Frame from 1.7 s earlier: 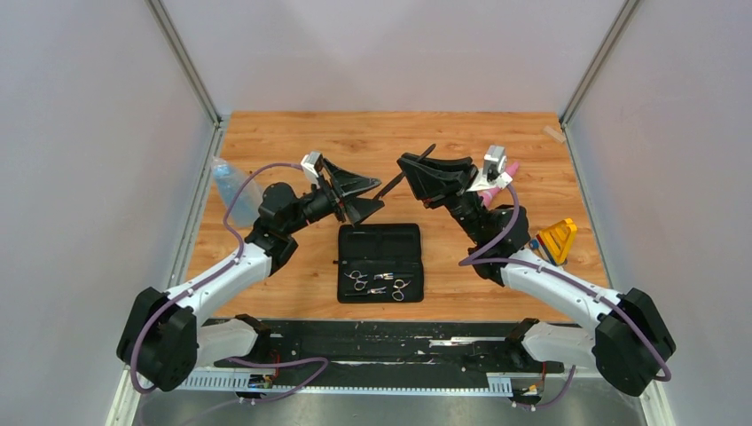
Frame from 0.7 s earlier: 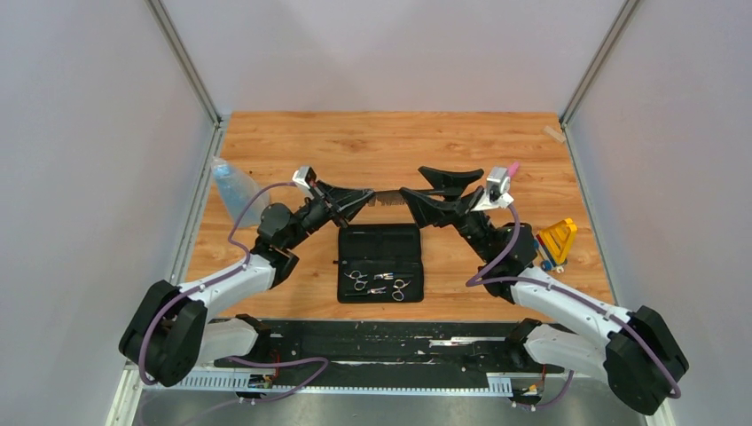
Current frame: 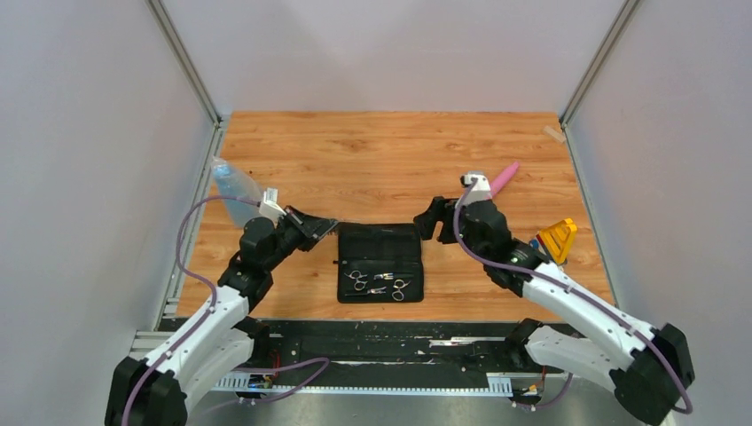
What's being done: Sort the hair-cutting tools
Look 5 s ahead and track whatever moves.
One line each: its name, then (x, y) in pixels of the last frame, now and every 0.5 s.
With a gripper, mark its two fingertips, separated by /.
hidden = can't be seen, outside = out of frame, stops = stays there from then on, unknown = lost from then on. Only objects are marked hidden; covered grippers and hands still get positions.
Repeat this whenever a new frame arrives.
black comb: (363, 227) (342, 243) (343, 252) (351, 254) (365, 253) (369, 253) stops
robot's left gripper: (335, 219)/(335, 219) (307, 235)/(307, 235) (311, 243)/(311, 243) (316, 246)/(316, 246) (336, 242)/(336, 242) (343, 241)/(343, 241) (342, 243)/(354, 236) (318, 254)/(344, 243) (325, 250)/(339, 246) (328, 253)/(339, 250) (325, 251)/(350, 243)
robot's right gripper: (416, 218)/(441, 217) (409, 237)/(427, 239) (416, 248)/(420, 248) (417, 248)/(420, 249) (413, 249)/(415, 249) (412, 250)/(414, 250) (412, 250)/(414, 250) (408, 247)/(413, 248) (409, 247)/(413, 248) (408, 248)/(412, 248) (409, 249)/(422, 249)

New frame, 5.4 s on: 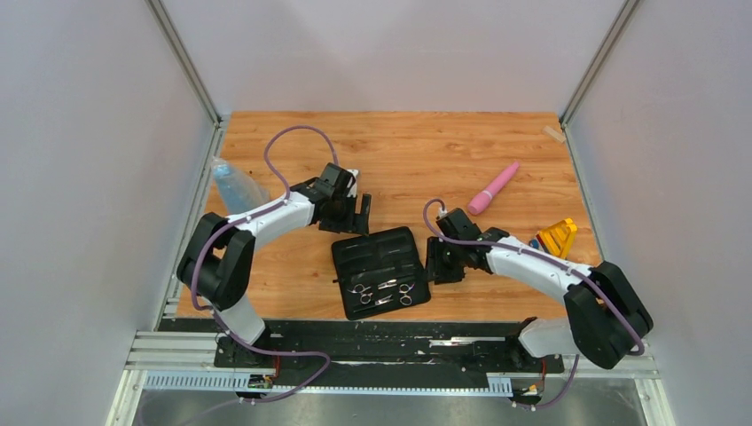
black comb: (376, 259) (362, 252) (362, 245) (362, 245) hidden hidden hidden hidden hidden hidden hidden
black zippered tool case: (381, 273) (371, 261) (375, 249) (375, 248) (391, 247) (397, 248) stops
silver scissors: (374, 288) (376, 277) (389, 260) (389, 260) (392, 257) hidden hidden hidden hidden hidden hidden
silver scissors: (395, 297) (397, 265) (405, 246) (405, 246) (407, 244) hidden hidden hidden hidden hidden hidden
robot's left gripper: (342, 230)/(368, 233) (319, 237)/(346, 236) (318, 245)/(343, 239) (339, 246)/(361, 237) (367, 241)/(385, 235) (397, 246)/(413, 240) (398, 249)/(414, 243) (397, 250)/(413, 243) (376, 241)/(394, 236) (378, 255)/(391, 252) (384, 256)/(384, 256)
robot's right gripper: (423, 281)/(434, 281) (417, 240)/(418, 240) (407, 217)/(424, 215) (409, 245)/(424, 250) (403, 246)/(417, 253) (411, 246)/(423, 258) (418, 237)/(429, 249) (418, 250)/(422, 256) (418, 250)/(421, 254) (417, 250)/(420, 254) (411, 248)/(417, 253)

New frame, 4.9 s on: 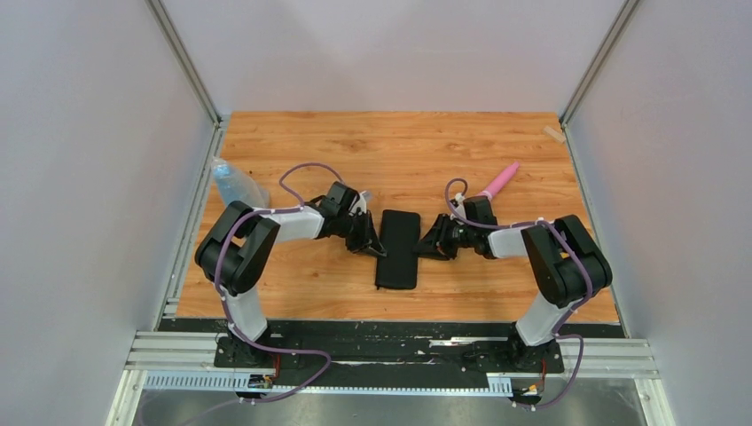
black zippered tool case: (398, 249) (389, 253) (385, 246) (383, 243) (380, 242) (377, 240) (375, 237) (370, 233) (368, 234) (372, 234) (379, 233)
robot's left gripper: (384, 255)/(384, 255) (374, 261)/(374, 261) (372, 254)/(372, 254) (374, 252)/(374, 252) (372, 251)/(372, 251) (365, 250)/(365, 250) (361, 251)/(371, 243) (349, 262)/(367, 247) (368, 264)/(375, 256) (373, 258)/(374, 258) (375, 258)/(375, 258)
robot's right gripper: (412, 248)/(417, 252) (402, 250)/(416, 254) (386, 277)/(402, 275) (384, 283)/(393, 282) (384, 282)/(385, 282) (398, 278)/(399, 278) (403, 278)/(403, 278) (379, 275)/(380, 275) (375, 273)/(376, 273) (393, 274)/(394, 274) (410, 271)/(411, 271)

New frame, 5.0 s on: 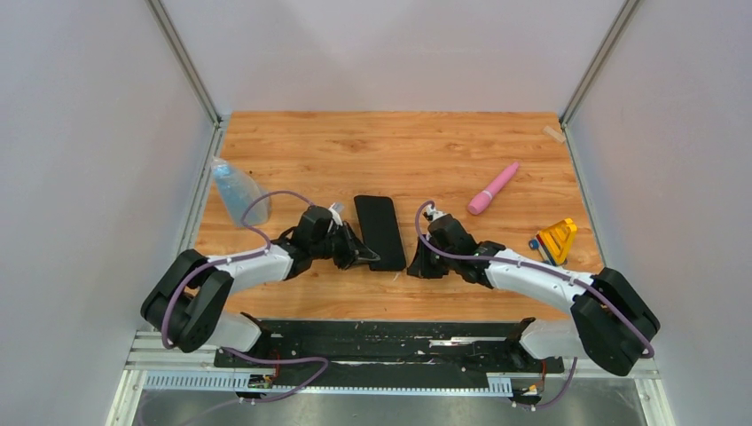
black zippered tool case: (380, 233) (379, 236) (379, 238) (381, 240) (386, 249) (372, 249) (355, 244) (362, 244) (369, 243) (374, 248) (362, 246)
robot's left gripper: (375, 257)/(375, 257) (342, 249)/(364, 236) (339, 268)/(354, 254) (355, 263)/(355, 263) (351, 261)/(351, 261) (330, 237)/(352, 221) (339, 265)/(354, 252) (353, 257)/(353, 257) (360, 255)/(360, 255) (342, 260)/(361, 246) (349, 274)/(354, 271)
robot's right gripper: (410, 272)/(411, 272) (392, 281)/(393, 280) (360, 276)/(361, 276) (374, 276)/(375, 276) (426, 259)/(427, 259) (397, 277)/(398, 277) (360, 279)/(361, 279) (369, 281)/(370, 281) (411, 268)/(412, 268) (400, 284)/(401, 284) (370, 283)/(371, 283)

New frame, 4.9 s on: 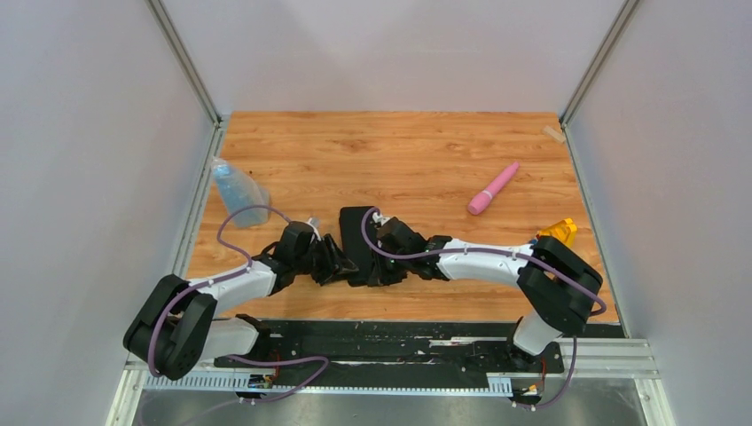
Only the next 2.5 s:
robot's left gripper: (347, 275)/(357, 268) (353, 269)/(353, 269) (350, 270)/(355, 267) (309, 235)/(338, 232) (227, 218)/(267, 215) (211, 230)/(251, 224)
robot's right gripper: (370, 282)/(371, 282) (399, 277)/(400, 277) (413, 262)/(437, 262) (463, 224)/(500, 229) (501, 213)/(542, 222) (515, 216)/(556, 228)

